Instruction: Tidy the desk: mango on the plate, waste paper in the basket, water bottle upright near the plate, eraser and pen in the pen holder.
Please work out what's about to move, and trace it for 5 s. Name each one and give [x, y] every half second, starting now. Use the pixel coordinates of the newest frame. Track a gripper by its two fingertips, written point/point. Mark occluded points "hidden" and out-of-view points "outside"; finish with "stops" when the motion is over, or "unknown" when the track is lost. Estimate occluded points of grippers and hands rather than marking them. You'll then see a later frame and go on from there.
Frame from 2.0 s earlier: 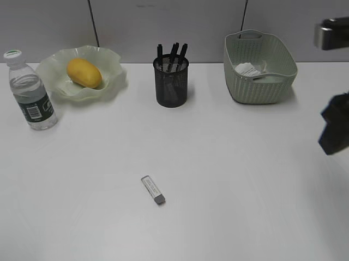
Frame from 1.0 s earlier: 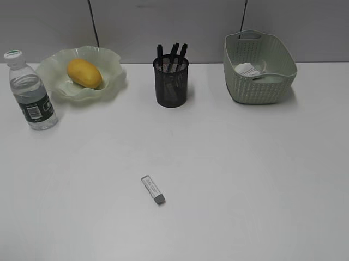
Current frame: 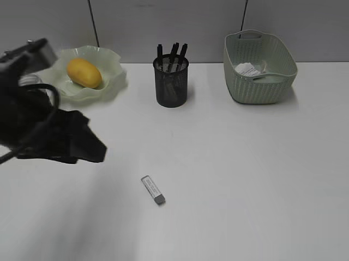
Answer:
grey and white eraser: [153, 190] [153, 190] [153, 190] [153, 190] [154, 190] [154, 191] [156, 187] [171, 139] [166, 55] [168, 58] [169, 64]
robot's left gripper: [76, 156]/[99, 154] [134, 183]/[159, 186] [141, 178]/[165, 179] [138, 190]/[162, 189] [144, 190]/[165, 188] [151, 189]/[160, 188] [152, 188]/[160, 187] [167, 144]/[176, 144] [162, 49]/[170, 47] [166, 39]/[173, 38] [165, 49]/[177, 49]

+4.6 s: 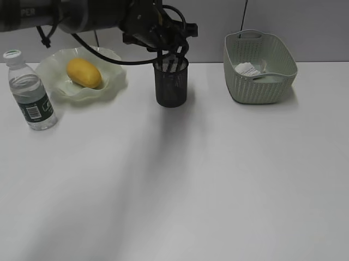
grey and white eraser: [168, 58] [170, 67] [171, 89] stops
robot's left gripper: [169, 45]/[175, 45] [164, 49]/[177, 49] [153, 46]/[169, 45] [144, 86]/[160, 89] [120, 59]/[139, 63] [4, 122]/[33, 136] outside stops

